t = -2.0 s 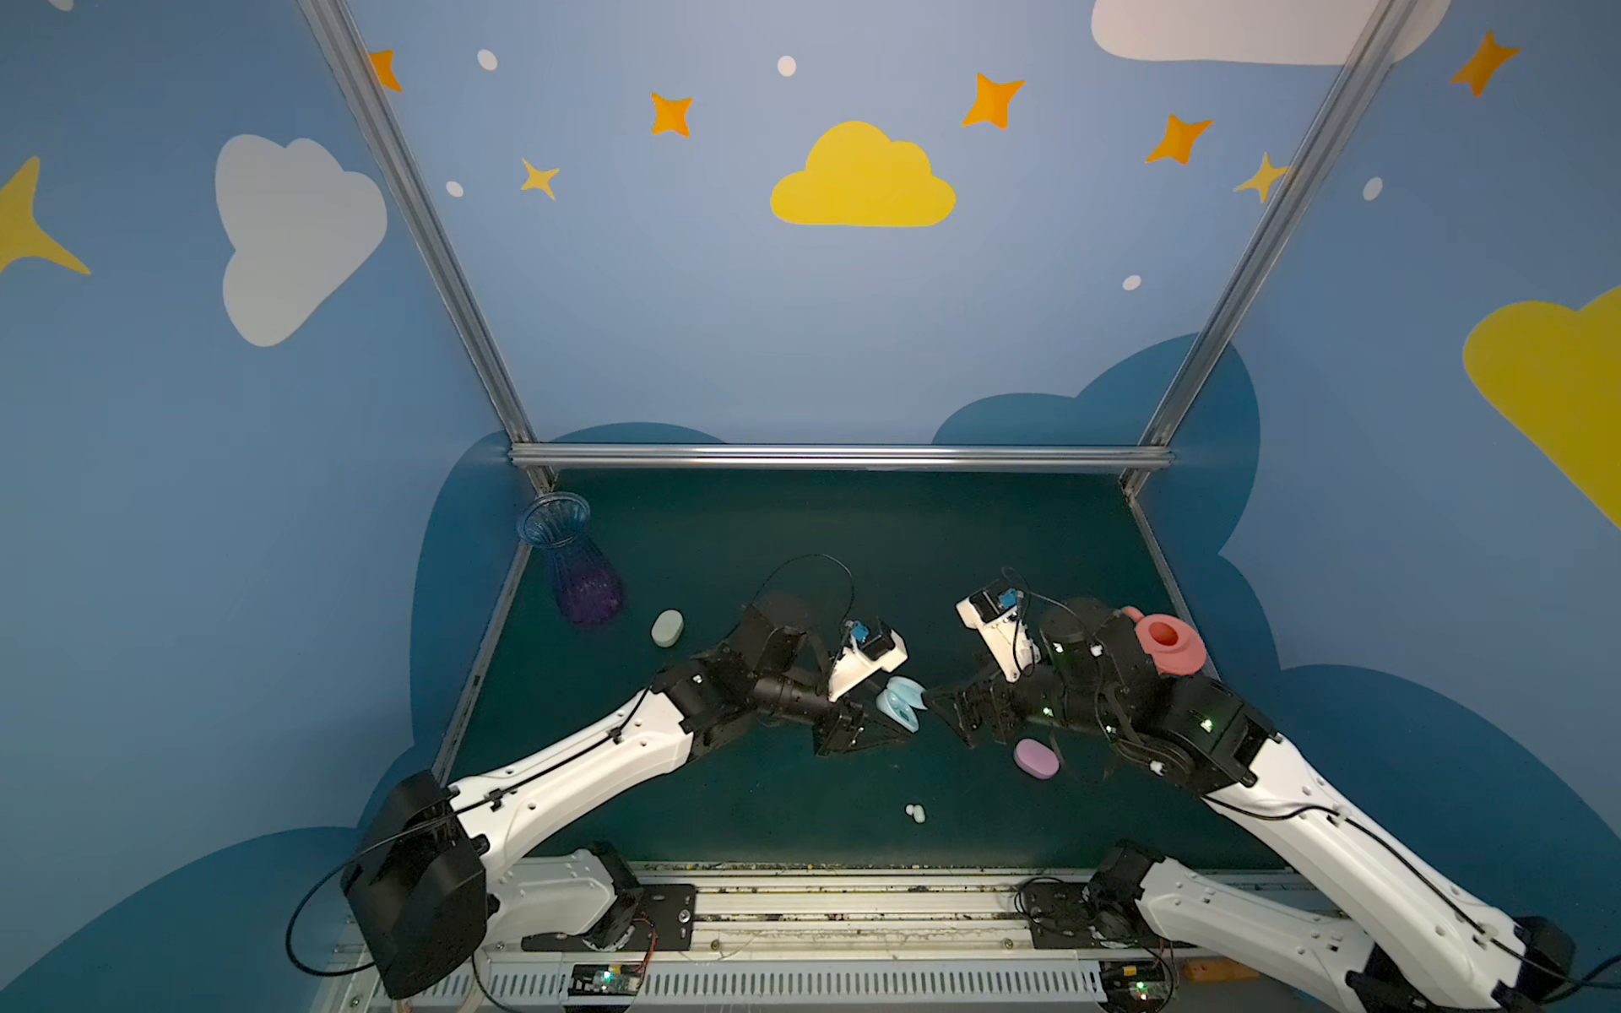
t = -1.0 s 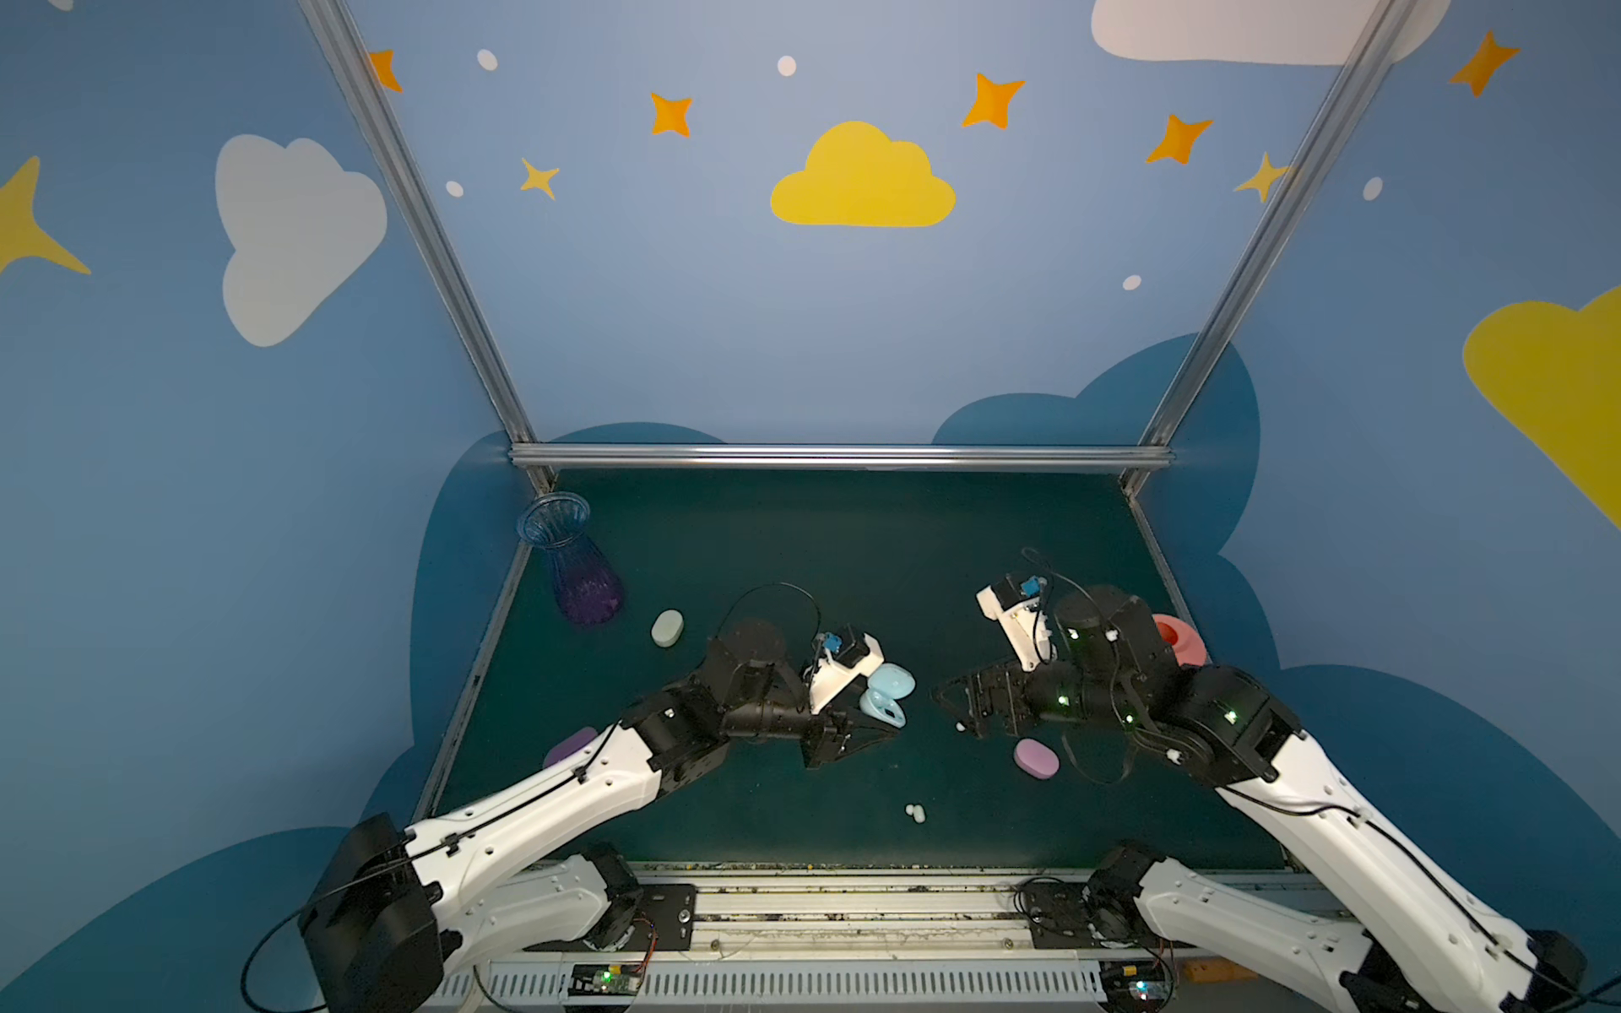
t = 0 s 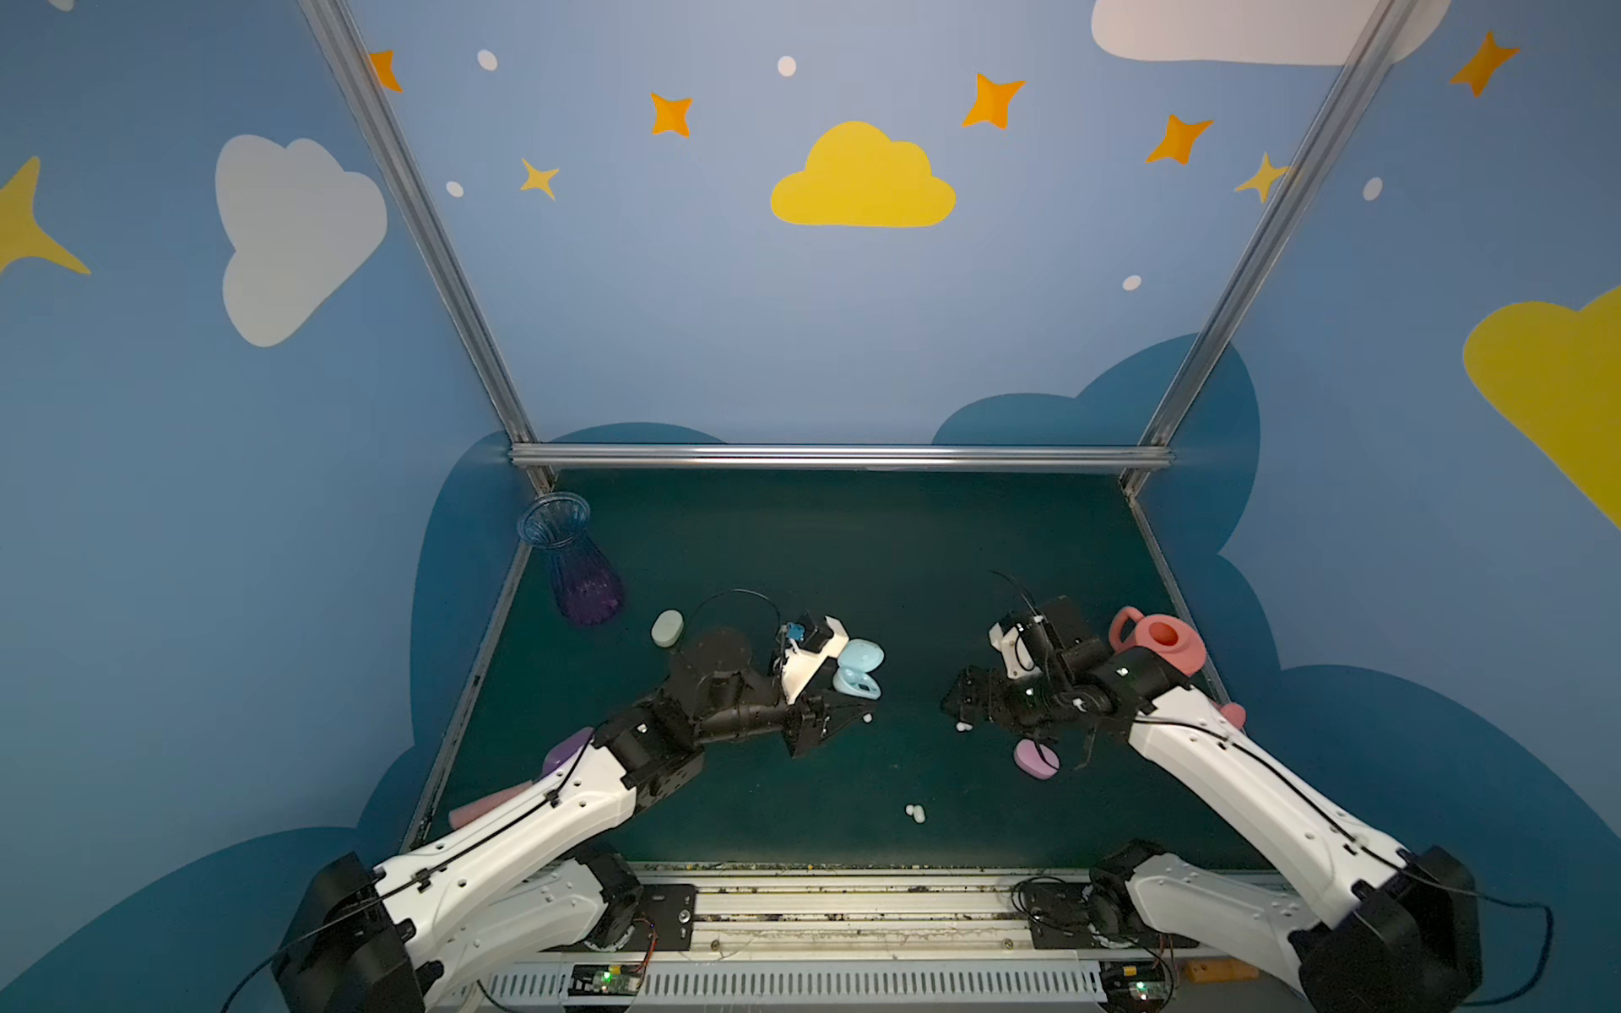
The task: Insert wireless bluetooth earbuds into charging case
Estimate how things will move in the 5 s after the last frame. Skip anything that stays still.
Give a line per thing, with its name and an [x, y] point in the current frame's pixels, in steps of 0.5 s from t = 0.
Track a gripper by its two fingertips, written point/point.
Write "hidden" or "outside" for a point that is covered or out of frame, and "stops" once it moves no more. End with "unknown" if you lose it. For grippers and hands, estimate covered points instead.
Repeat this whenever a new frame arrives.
right gripper: [940, 712]/[942, 696] [929, 708]/[934, 692] [919, 705]/[925, 688] [911, 703]/[919, 685] [904, 702]/[914, 684] [904, 702]/[917, 686] [922, 712]/[929, 694] stops

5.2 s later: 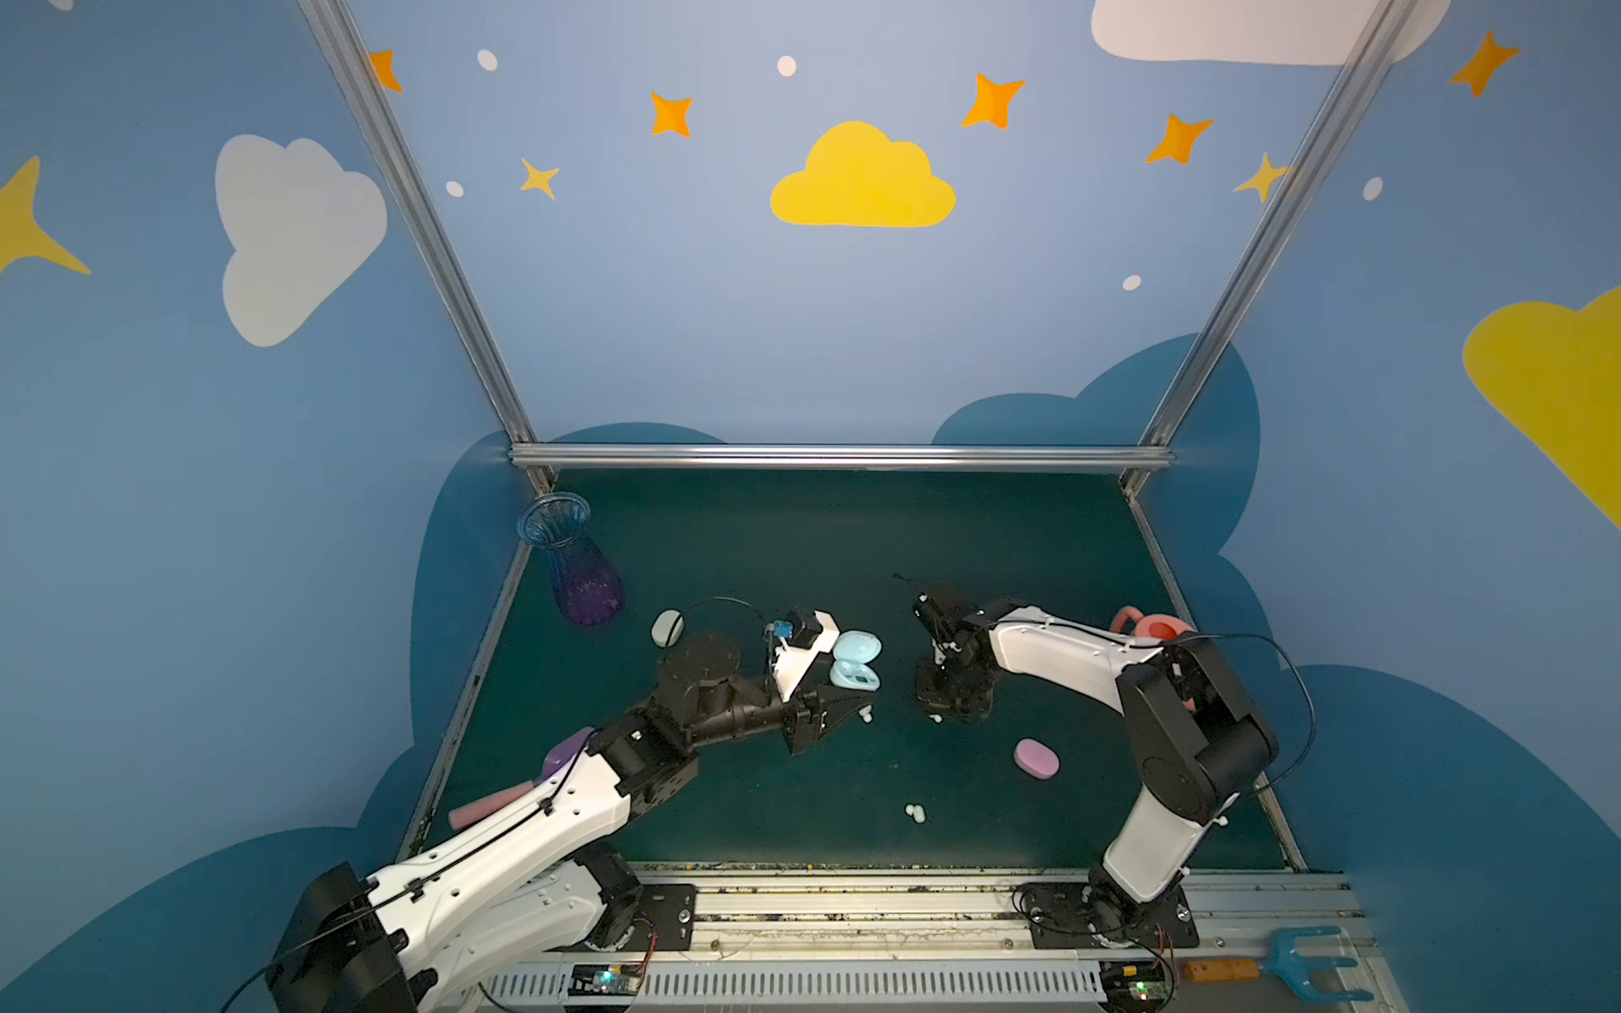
light blue charging case: [856, 661] [856, 661] [871, 664] [899, 656] [932, 656] stops
light blue earbud: [935, 714] [937, 714] [955, 664] [963, 653] [955, 664] [947, 666] stops
left gripper: [874, 699]/[864, 679] [874, 699]/[864, 679] [889, 702]/[879, 681] [914, 694]/[907, 674] [942, 694]/[937, 674] stops
right gripper: [929, 717]/[927, 702] [935, 714]/[932, 704] [952, 666]/[950, 656] [960, 656]/[960, 646] [955, 666]/[955, 658] stops

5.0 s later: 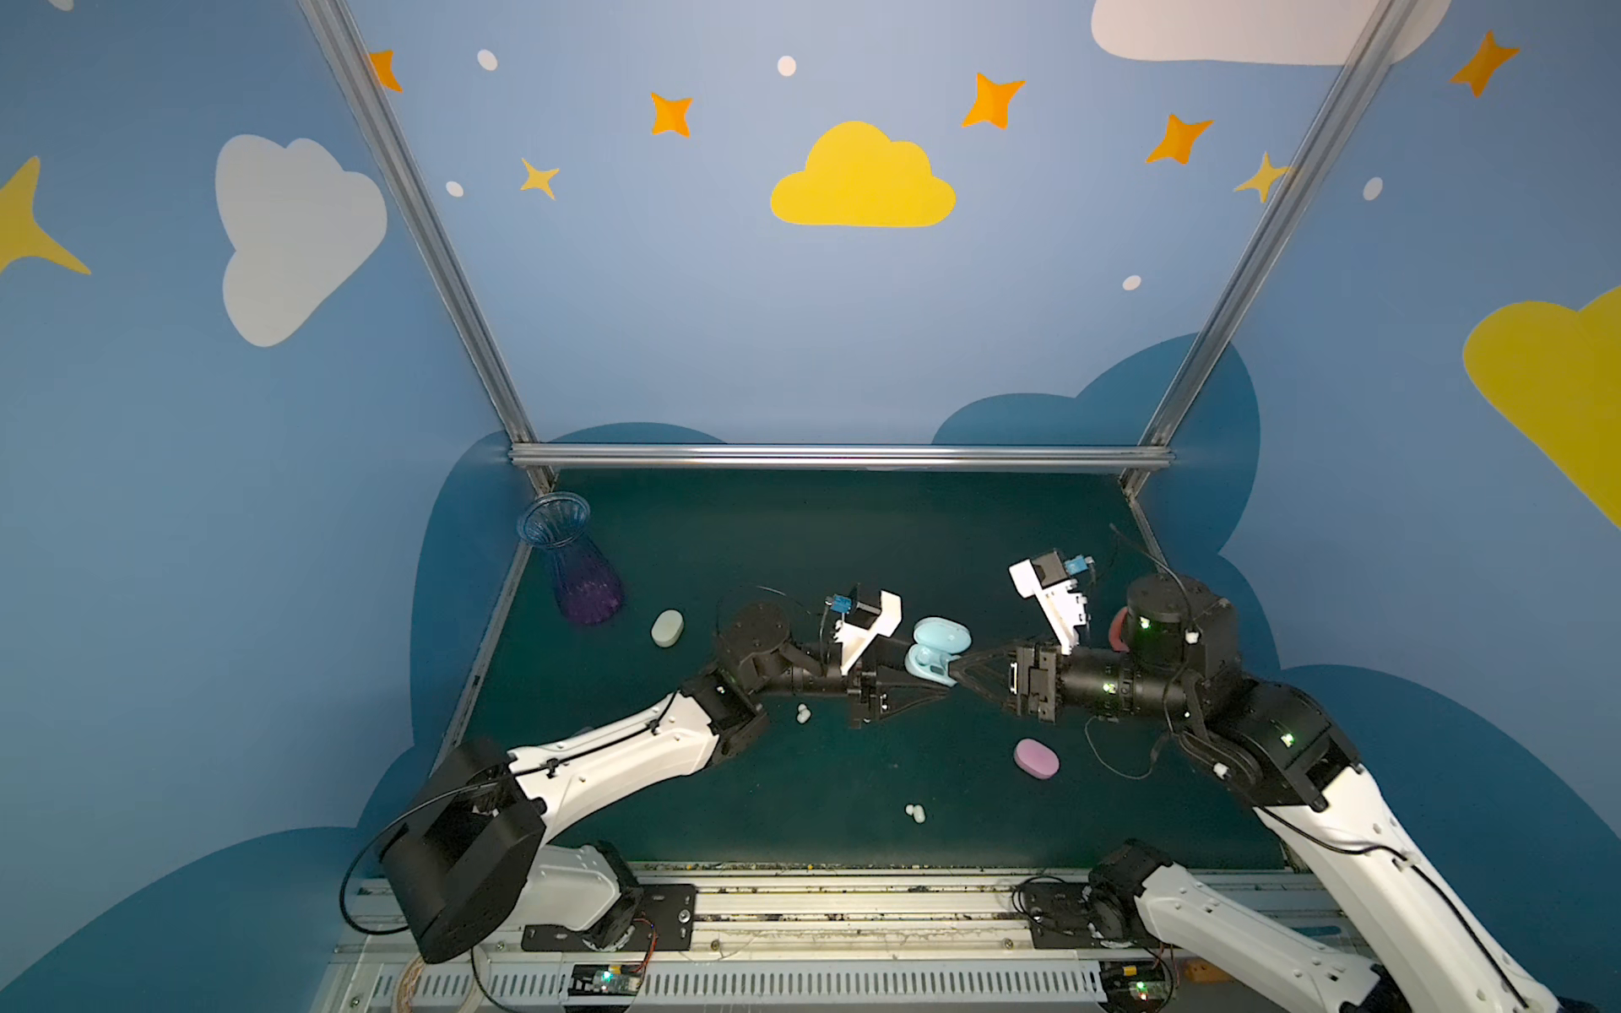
light blue charging case: [937, 651] [937, 651] [937, 651] [893, 621] [801, 584] [767, 591] [748, 593] stops
light blue earbud: [942, 669] [942, 669] [942, 669] [902, 641] [816, 601] [783, 606] [765, 607] stops
left gripper: [950, 691]/[942, 671] [950, 691]/[942, 671] [950, 691]/[942, 671] [910, 658]/[901, 639] [824, 616]/[809, 604] [793, 622]/[778, 609] [778, 625]/[760, 612] stops
right gripper: [947, 671]/[950, 664] [940, 669]/[942, 661] [942, 666]/[944, 659] [943, 682]/[946, 673] [909, 711]/[913, 697] [873, 698]/[881, 683] [857, 702]/[864, 690] [855, 704]/[867, 696] [851, 708]/[871, 705] stops

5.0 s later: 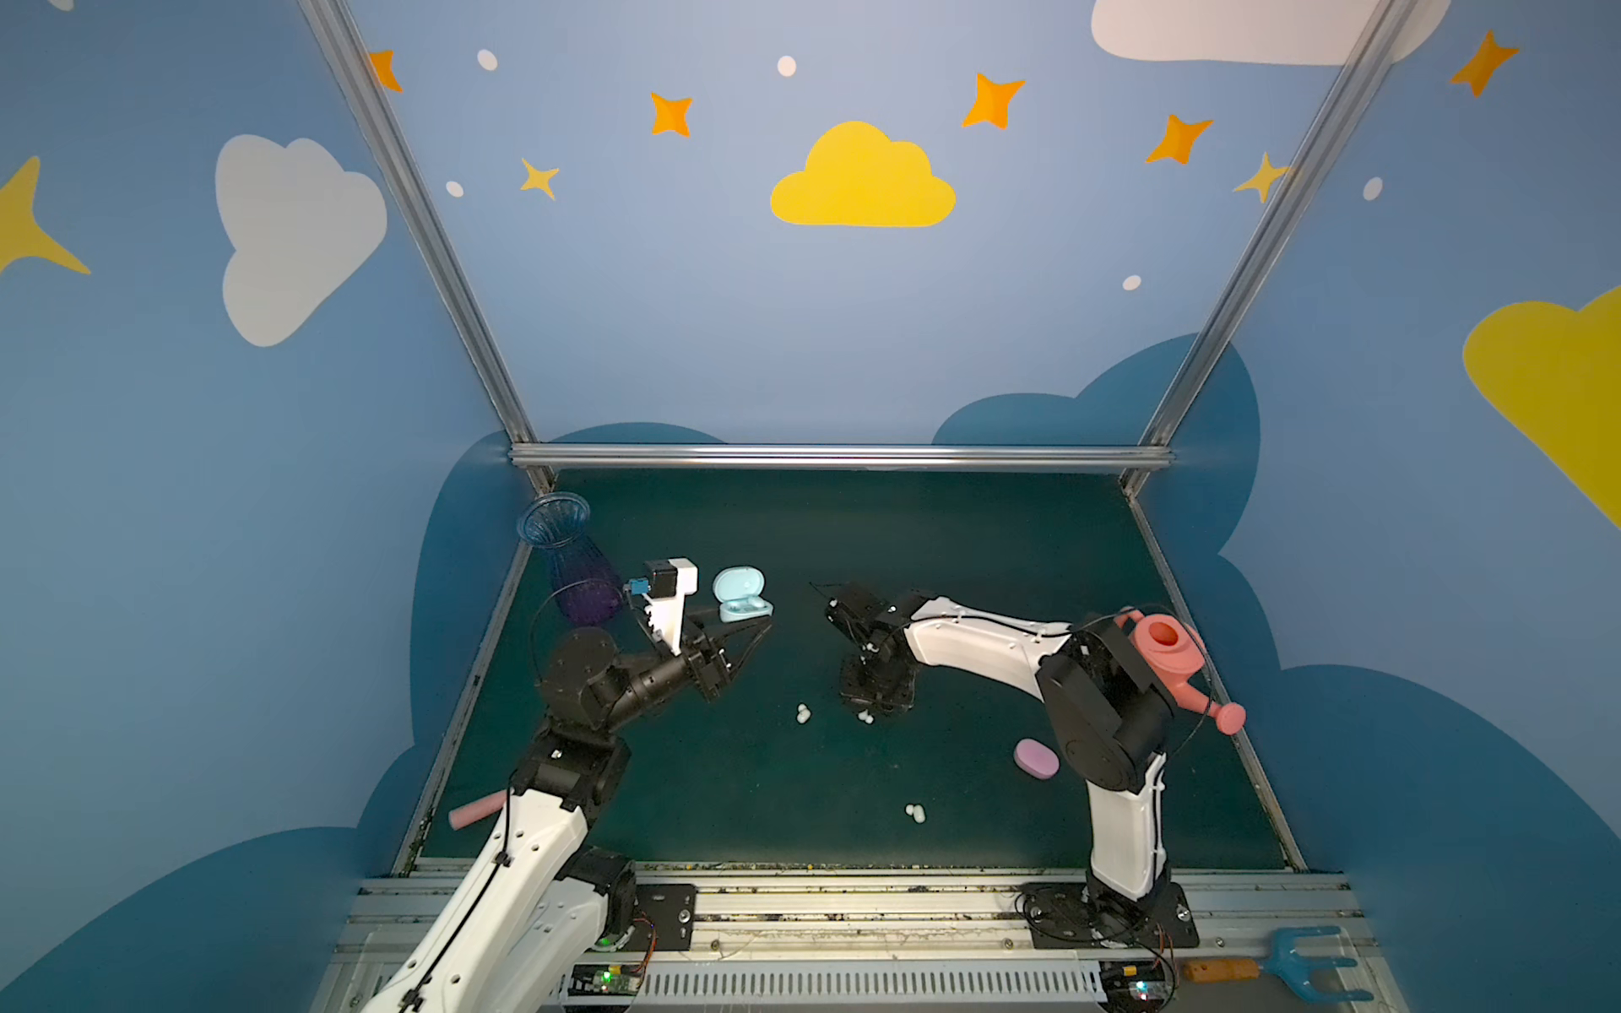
light blue charging case: [742, 595] [770, 598] [841, 618] [902, 615] stops
light blue earbud: [757, 608] [785, 613] [854, 636] [914, 633] hidden hidden hidden hidden hidden hidden hidden
light blue earbud: [866, 717] [887, 674] [917, 628] [912, 603] [897, 609] [888, 611] stops
left gripper: [770, 623]/[755, 610] [795, 628]/[780, 615] [861, 653]/[848, 636] [919, 651]/[909, 633] stops
right gripper: [861, 714]/[871, 712] [884, 674]/[887, 666] [914, 631]/[914, 620] [909, 605]/[912, 598] [897, 612]/[899, 604] [888, 613]/[891, 605] [892, 616]/[894, 608] [896, 615]/[899, 608] [889, 606]/[891, 598] stops

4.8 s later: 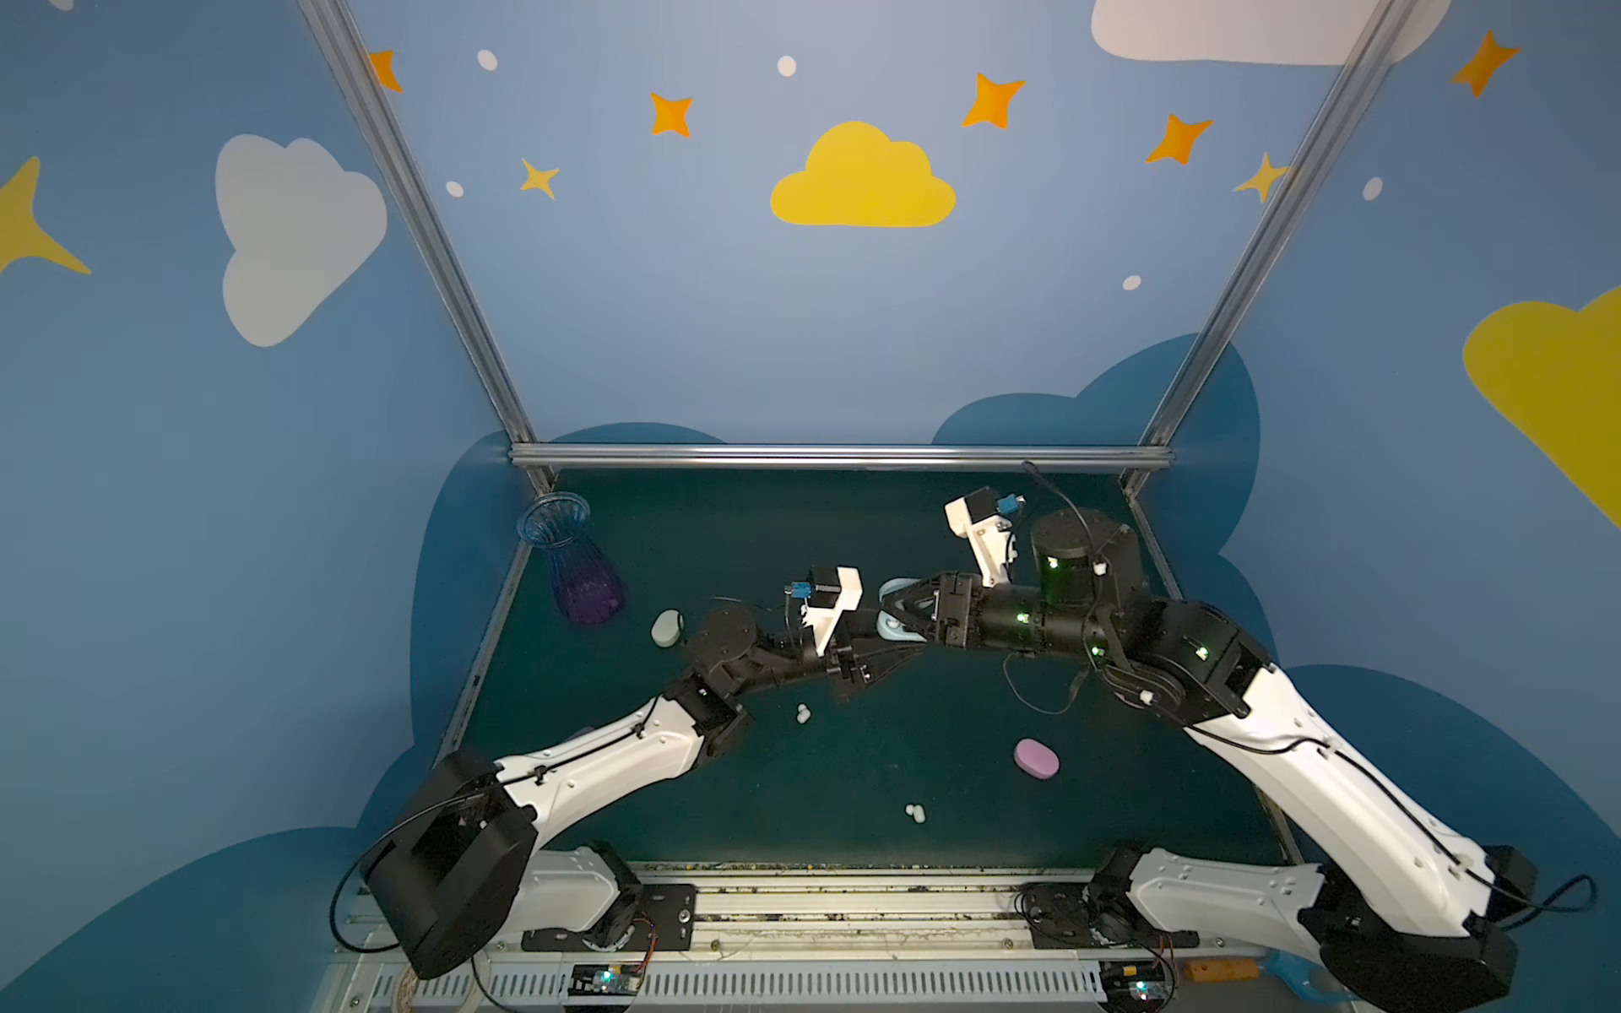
light blue charging case: [904, 608] [904, 608] [905, 615] [906, 623] [906, 629] [905, 636] [903, 641] [901, 644] [911, 651] [967, 674] [1007, 693]
left gripper: [922, 646]/[912, 626] [922, 646]/[912, 626] [922, 648]/[912, 628] [922, 650]/[912, 630] [920, 655]/[910, 634] [918, 661]/[908, 639] [917, 665]/[905, 642] [916, 668]/[903, 642] [907, 672]/[888, 641] [873, 666]/[843, 655] [846, 662]/[812, 659]
right gripper: [881, 603]/[884, 595] [897, 608]/[899, 600] [898, 605]/[900, 596] [899, 601]/[901, 592] [898, 609]/[900, 595] [895, 625]/[898, 604] [894, 642]/[894, 615] [891, 650]/[892, 627] [898, 653]/[906, 636] [953, 679]/[964, 663] [992, 695]/[1008, 684]

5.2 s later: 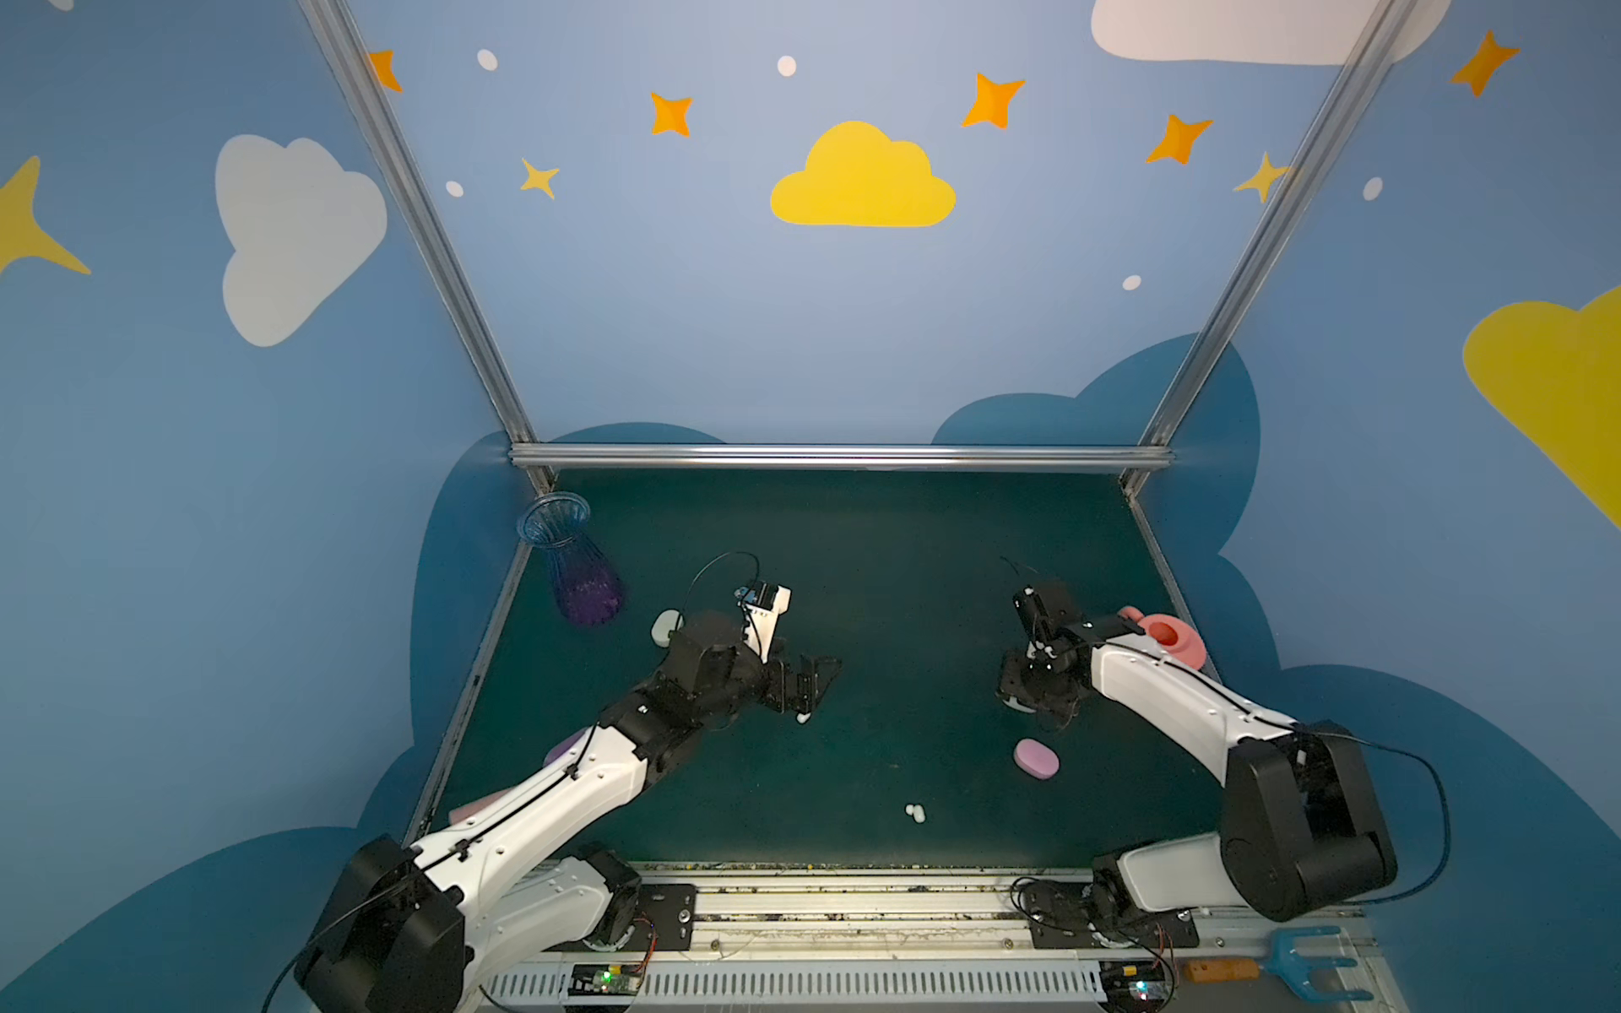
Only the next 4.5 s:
left gripper: [838, 661]/[803, 658] [826, 656]/[790, 653] [782, 646]/[750, 638] [738, 636]/[710, 622] [708, 631]/[682, 615] [699, 631]/[670, 621] [689, 631]/[658, 627] [701, 630]/[670, 632] [744, 629]/[719, 634] [778, 628]/[757, 636]
right gripper: [1003, 699]/[1021, 691] [1000, 707]/[1033, 707] [999, 700]/[1026, 692] [998, 693]/[1018, 677] [998, 687]/[1012, 667] [997, 684]/[1011, 664] stops

